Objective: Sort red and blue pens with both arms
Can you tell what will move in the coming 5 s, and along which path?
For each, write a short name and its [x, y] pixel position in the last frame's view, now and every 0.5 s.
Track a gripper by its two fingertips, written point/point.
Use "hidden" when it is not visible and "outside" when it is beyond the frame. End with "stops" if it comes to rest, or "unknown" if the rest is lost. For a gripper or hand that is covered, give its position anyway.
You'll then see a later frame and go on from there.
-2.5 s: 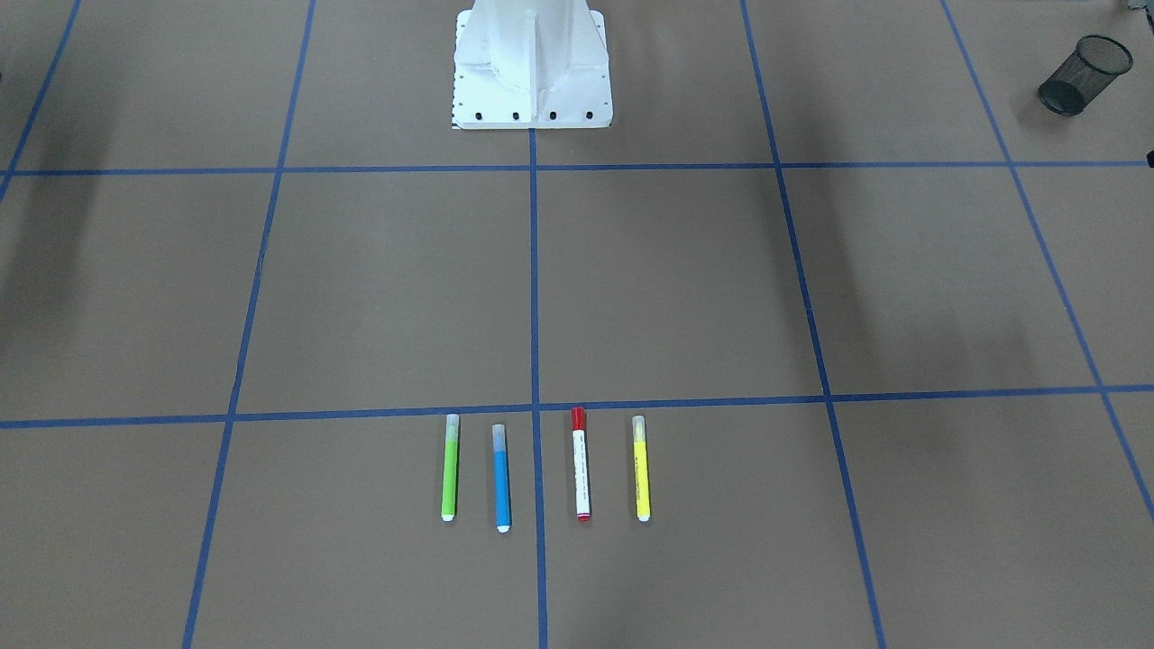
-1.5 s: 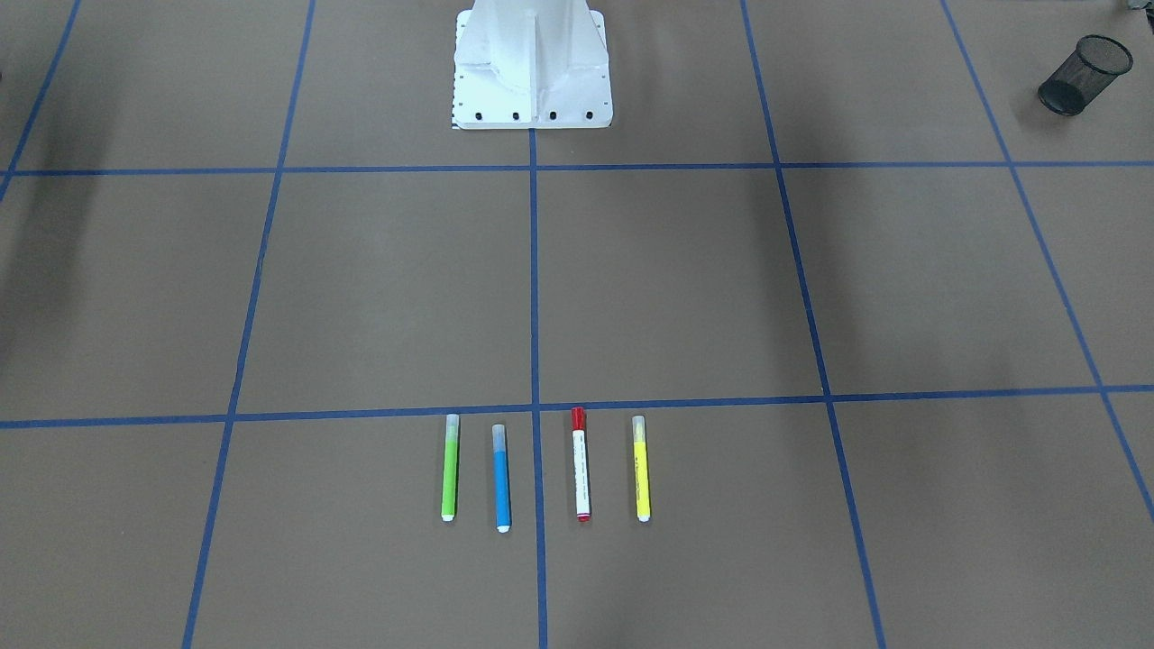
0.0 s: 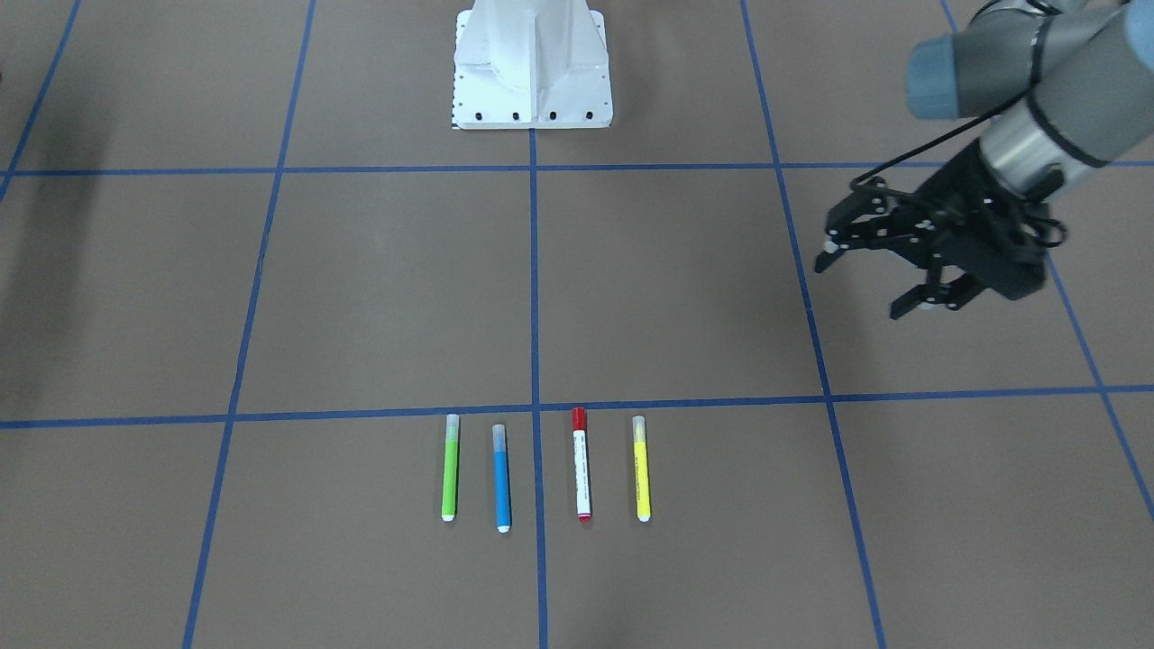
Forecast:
red and white pen: [581, 463] [581, 463] [581, 463] [581, 463] [581, 463] [580, 464] [579, 465] [568, 466] [554, 468] [580, 439] [639, 383]
right gripper: [819, 269]/[894, 315] [701, 321]/[777, 358] [591, 371]/[669, 398] [570, 391]/[646, 409] [549, 411]/[623, 420] [548, 418]/[605, 422] [559, 418]/[590, 421] [561, 418]/[579, 420] [553, 417]/[569, 419] [581, 388]/[598, 391] [642, 335]/[660, 339]

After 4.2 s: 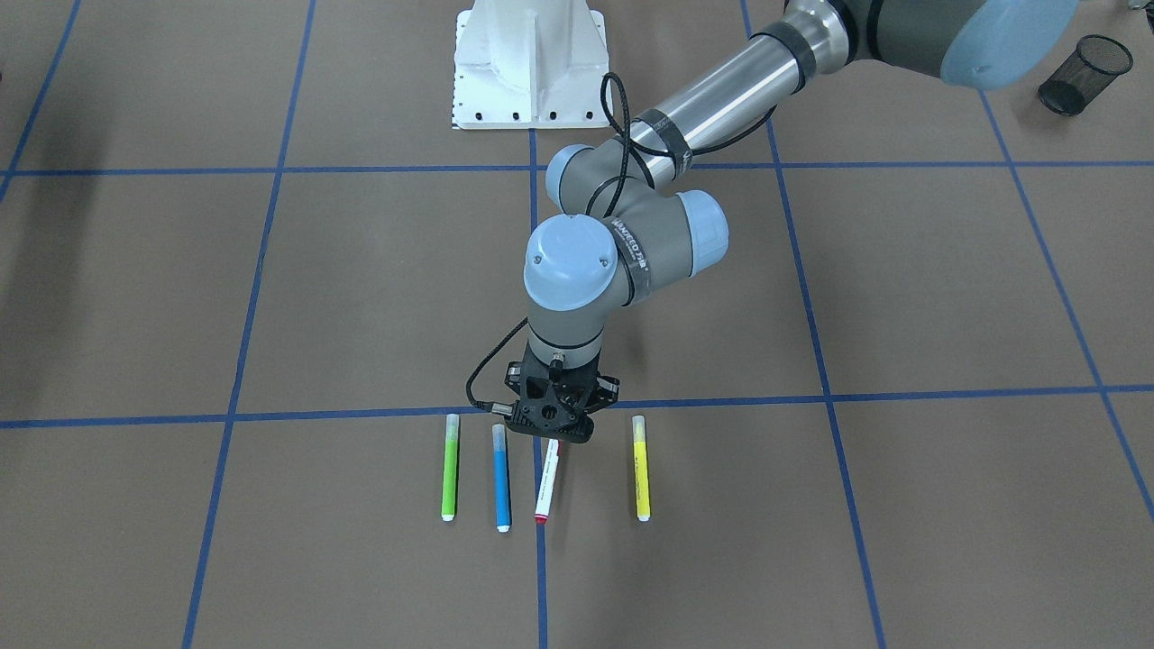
red and white pen: [548, 469] [608, 413] [667, 357] [805, 329] [1010, 323] hidden hidden hidden hidden hidden [1123, 4]
right gripper: [548, 416]/[564, 418] [609, 364]/[627, 367] [670, 311]/[689, 316] [801, 279]/[823, 284] [991, 265]/[1016, 270] outside outside outside outside outside outside

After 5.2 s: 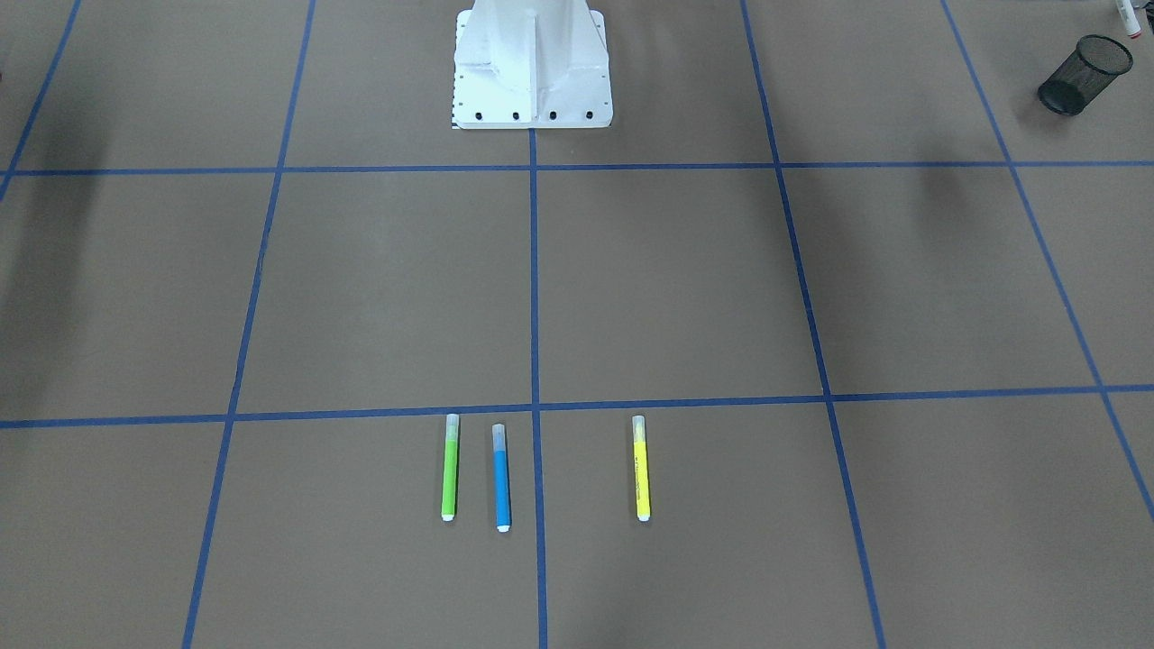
red and white pen: [1123, 4] [1121, 9] [1118, 15] [1119, 22] [1119, 28] [1119, 35] [1105, 49] [1092, 62] stops

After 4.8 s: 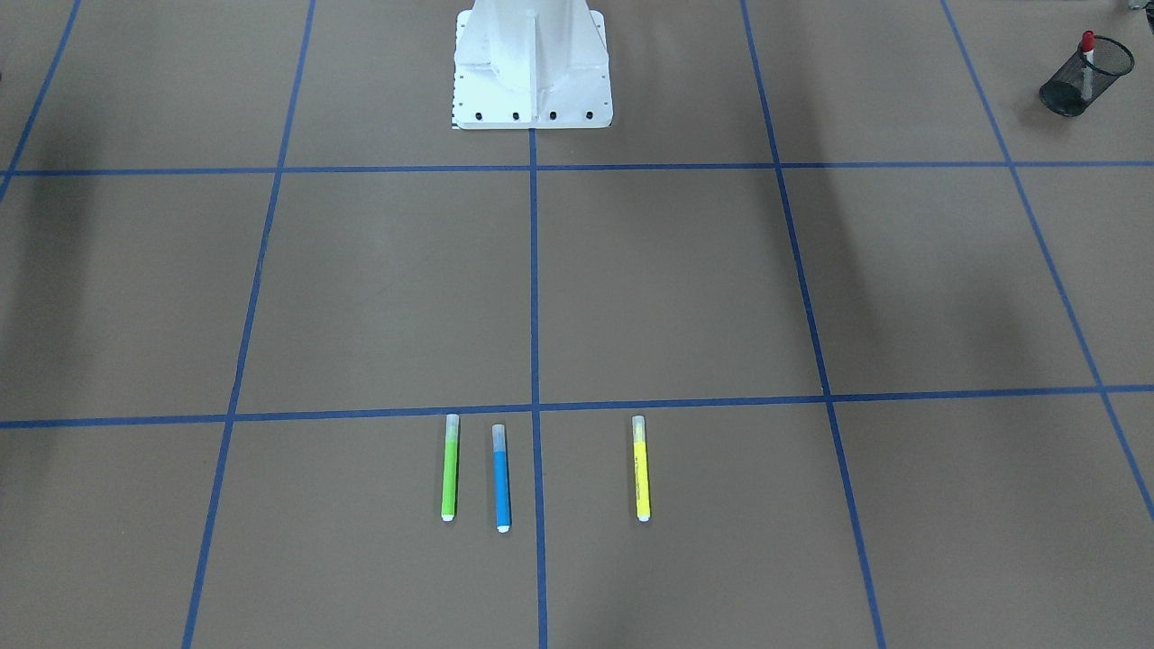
left gripper: outside outside outside [216, 344]/[137, 352] [319, 372]/[239, 377] [421, 401]/[342, 403] [524, 429]/[445, 429] [522, 433]/[466, 433] [516, 434]/[480, 434] [509, 433]/[490, 433] [508, 432]/[491, 432]

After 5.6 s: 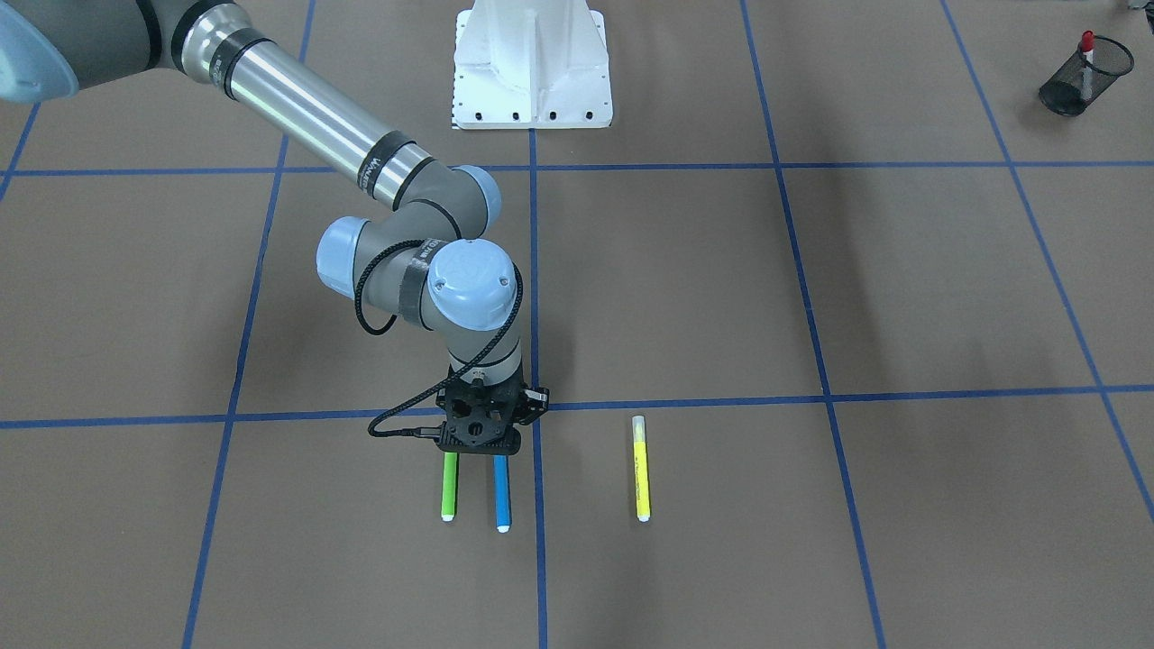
blue pen: [501, 478] [503, 476] [505, 474] [460, 461] [289, 419] hidden hidden hidden hidden hidden hidden
left gripper: [507, 431]/[492, 431] [511, 424]/[496, 424] [516, 418]/[500, 418] [474, 401]/[457, 401] [308, 357]/[288, 357] outside outside outside outside outside outside

